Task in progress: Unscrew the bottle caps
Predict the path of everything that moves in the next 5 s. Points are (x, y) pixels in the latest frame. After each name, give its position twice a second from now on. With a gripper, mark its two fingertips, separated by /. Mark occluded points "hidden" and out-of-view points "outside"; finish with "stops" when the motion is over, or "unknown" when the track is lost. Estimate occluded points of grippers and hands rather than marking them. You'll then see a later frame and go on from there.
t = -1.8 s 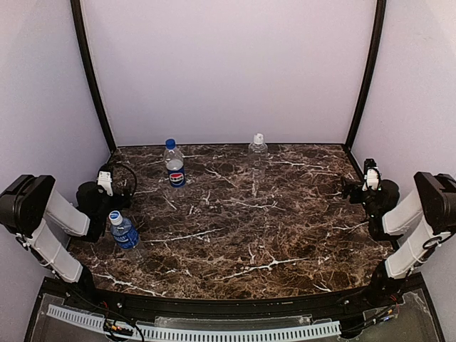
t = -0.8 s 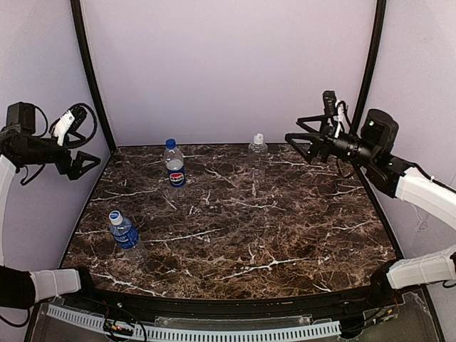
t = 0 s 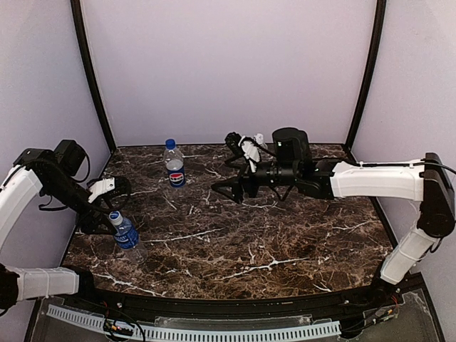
Pocari Sweat bottle with blue label: (128, 239) (129, 240) (134, 231) (155, 177) (160, 176) (163, 175) (169, 170) (177, 161) (176, 162) (173, 165) (173, 172)
white and blue bottle cap: (115, 217) (117, 218) (120, 205) (138, 149) (145, 144) (149, 142) (157, 137) (173, 123) (173, 123) (173, 129) (184, 146)
left gripper: (117, 232)/(118, 208) (119, 229)/(118, 214) (122, 215)/(122, 206) (141, 160)/(139, 151) (147, 155)/(145, 146) (151, 154)/(148, 144) (155, 165)/(152, 145) (171, 177)/(165, 152) (184, 171)/(176, 160) (185, 169)/(178, 161) (186, 178)/(177, 165)
right gripper: (212, 187)/(226, 162) (209, 193)/(222, 169) (200, 199)/(212, 174) (167, 214)/(175, 184) (169, 202)/(176, 177) (169, 195)/(177, 175) (171, 191)/(179, 177) (176, 183)/(182, 170) (175, 184)/(183, 171) (186, 181)/(192, 158) (184, 164)/(194, 147)

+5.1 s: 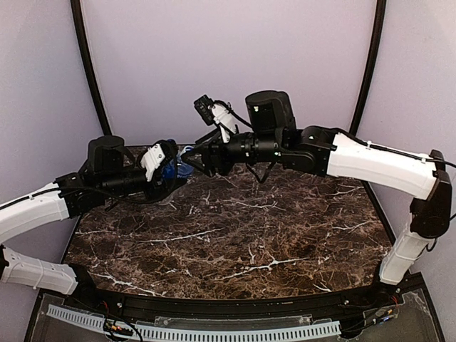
Pocari Sweat bottle with blue label: (173, 175) (173, 176) (176, 192) (180, 214) (181, 205) (179, 188) (178, 185) (178, 185) (182, 217) (182, 221) (178, 186)
white and blue bottle cap: (188, 152) (189, 152) (193, 169) (195, 194) (195, 185) (195, 167) (195, 163) (195, 163) (197, 195) (197, 206) (195, 167)
left gripper: (187, 181)/(177, 167) (187, 181)/(177, 167) (188, 199)/(180, 183) (188, 222)/(182, 203) (191, 211)/(182, 194) (192, 193)/(180, 178) (191, 190)/(180, 175) (191, 190)/(180, 175) (191, 225)/(182, 206) (190, 231)/(184, 210) (192, 193)/(180, 176)
right gripper: (182, 157)/(193, 145) (182, 158)/(192, 148) (188, 176)/(195, 164) (196, 203)/(194, 189) (194, 185)/(201, 163) (187, 164)/(200, 145) (186, 164)/(197, 155) (187, 163)/(197, 157) (196, 202)/(197, 187) (207, 223)/(195, 182) (195, 163)/(212, 142)

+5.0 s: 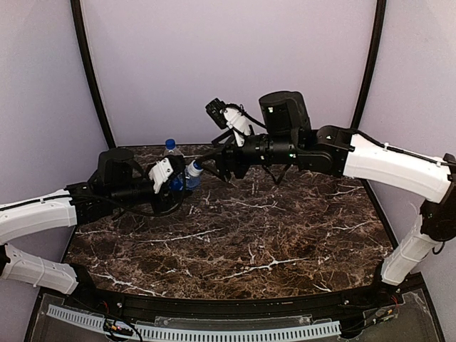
Pocari Sweat bottle with blue label: (177, 186) (177, 185) (179, 194) (181, 221) (182, 203) (177, 184) (177, 183) (180, 195) (178, 228) (178, 228) (181, 208)
white and blue bottle cap: (195, 167) (195, 162) (196, 174) (195, 208) (200, 187) (195, 164) (195, 162) (197, 176) (197, 221) (197, 219) (201, 193)
left gripper: (192, 192)/(180, 175) (191, 187)/(179, 174) (192, 201)/(182, 184) (189, 233)/(183, 211) (195, 213)/(184, 193) (192, 189)/(180, 174) (192, 187)/(180, 173) (194, 203)/(182, 186) (188, 241)/(184, 217) (188, 241)/(184, 217) (193, 218)/(184, 198)
right gripper: (195, 162)/(212, 142) (187, 163)/(198, 156) (192, 180)/(198, 169) (199, 215)/(195, 198) (205, 202)/(209, 163) (189, 171)/(204, 155) (187, 164)/(198, 155) (192, 181)/(198, 170) (199, 227)/(195, 215) (202, 236)/(192, 207) (204, 210)/(205, 169)

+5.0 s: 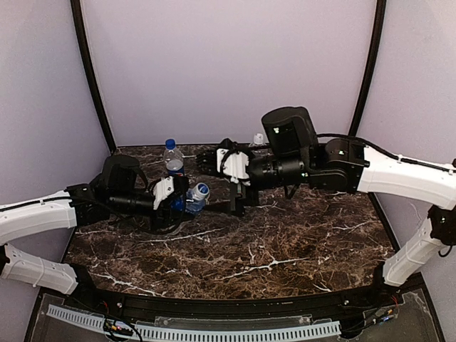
Pocari Sweat bottle with blue label: (182, 206) (178, 187) (179, 188) (179, 225) (178, 230) (179, 227) (181, 214) (181, 194) (180, 193) (182, 216) (179, 227)
white and blue bottle cap: (202, 190) (196, 165) (196, 167) (200, 217) (201, 227) (204, 223) (203, 201) (201, 175) (200, 174) (210, 200) (224, 186)
left gripper: (194, 217)/(185, 197) (193, 191)/(180, 176) (193, 194)/(181, 178) (190, 238)/(185, 215) (187, 243)/(185, 219) (188, 241)/(185, 217) (191, 224)/(184, 203) (194, 201)/(182, 184) (193, 199)/(182, 183) (193, 227)/(185, 206) (188, 240)/(184, 217)
right gripper: (204, 207)/(206, 166) (188, 167)/(199, 157) (189, 172)/(198, 162) (201, 224)/(198, 211) (207, 240)/(197, 220) (212, 244)/(197, 210) (205, 207)/(202, 178) (198, 165)/(214, 147) (196, 175)/(205, 164) (209, 208)/(211, 194) (227, 198)/(230, 186)

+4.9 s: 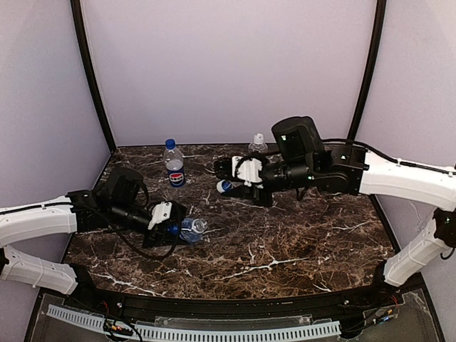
Pocari Sweat bottle with blue label: (178, 229) (185, 213) (185, 212) (187, 210) (187, 210) (196, 213) (265, 190) (334, 182) stops
white and blue bottle cap: (224, 186) hidden (264, 234) stops
left gripper: (187, 243)/(184, 219) (195, 220)/(185, 202) (195, 218)/(185, 200) (196, 217)/(185, 199) (196, 217)/(185, 199) (196, 221)/(190, 190) (195, 219)/(188, 184) (193, 214)/(185, 180) (193, 213)/(184, 180) (173, 159)/(157, 142) (167, 151)/(160, 144)
right gripper: (222, 194)/(224, 180) (262, 231)/(269, 229) (254, 239)/(269, 236) (211, 191)/(213, 159) (194, 194)/(192, 180) (197, 193)/(197, 180) (264, 168)/(263, 159) (335, 163)/(334, 155) (335, 165)/(333, 157) (337, 149)/(331, 135) (315, 144)/(304, 127)

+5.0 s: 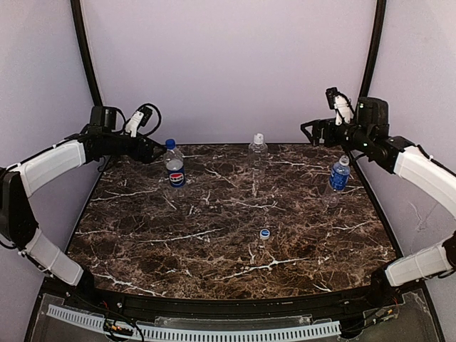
Pepsi bottle with blue cap: (175, 167) (175, 167) (175, 170) (185, 183) (185, 185) (187, 180) (186, 169) (183, 166) (177, 171) (173, 175) (173, 175)
left gripper: (167, 150)/(161, 145) (179, 146)/(174, 140) (179, 146)/(176, 140) (191, 154)/(191, 144) (189, 155)/(188, 142) (189, 164)/(184, 139) (195, 184)/(187, 172) (194, 175)/(186, 165) (188, 177)/(179, 167) (185, 179)/(174, 168) (185, 179)/(174, 168)
right gripper: (313, 143)/(301, 126) (307, 146)/(294, 129) (289, 156)/(281, 137) (212, 195)/(222, 168) (185, 209)/(195, 184) (184, 203)/(192, 186) (183, 196)/(191, 179) (186, 196)/(197, 168) (191, 166)/(202, 157) (194, 147)/(204, 149) (195, 151)/(204, 146)

